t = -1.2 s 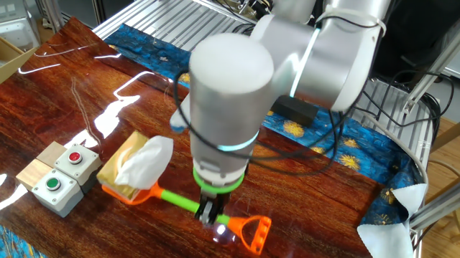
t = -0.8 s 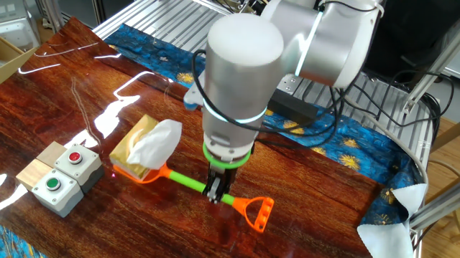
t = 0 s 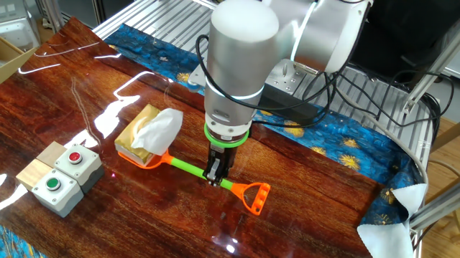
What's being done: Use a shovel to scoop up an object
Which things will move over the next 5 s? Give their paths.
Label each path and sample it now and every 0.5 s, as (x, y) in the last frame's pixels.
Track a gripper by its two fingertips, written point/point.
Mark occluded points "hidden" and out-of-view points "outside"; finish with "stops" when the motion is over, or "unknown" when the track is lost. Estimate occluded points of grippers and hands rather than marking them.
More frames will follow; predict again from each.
gold tissue pack: (146, 135) (149, 133) (149, 136) (150, 137) (150, 136) (154, 134) (159, 130) stops
gripper: (217, 184)/(219, 180) (216, 185)/(218, 181) (214, 189)/(217, 185) (213, 190)/(216, 186) (213, 190)/(216, 185) (211, 193)/(217, 184) (210, 198)/(220, 182) (208, 207)/(219, 189) (205, 218)/(216, 197) (200, 228)/(207, 211) (201, 222)/(201, 220)

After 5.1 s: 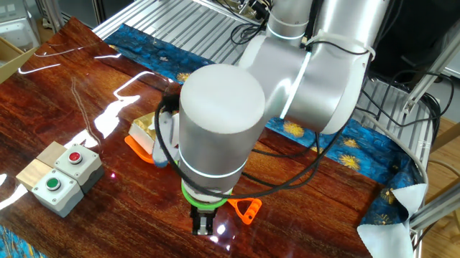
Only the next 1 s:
gripper: (200, 221)/(200, 219) (199, 207)/(199, 207) (197, 193)/(197, 193)

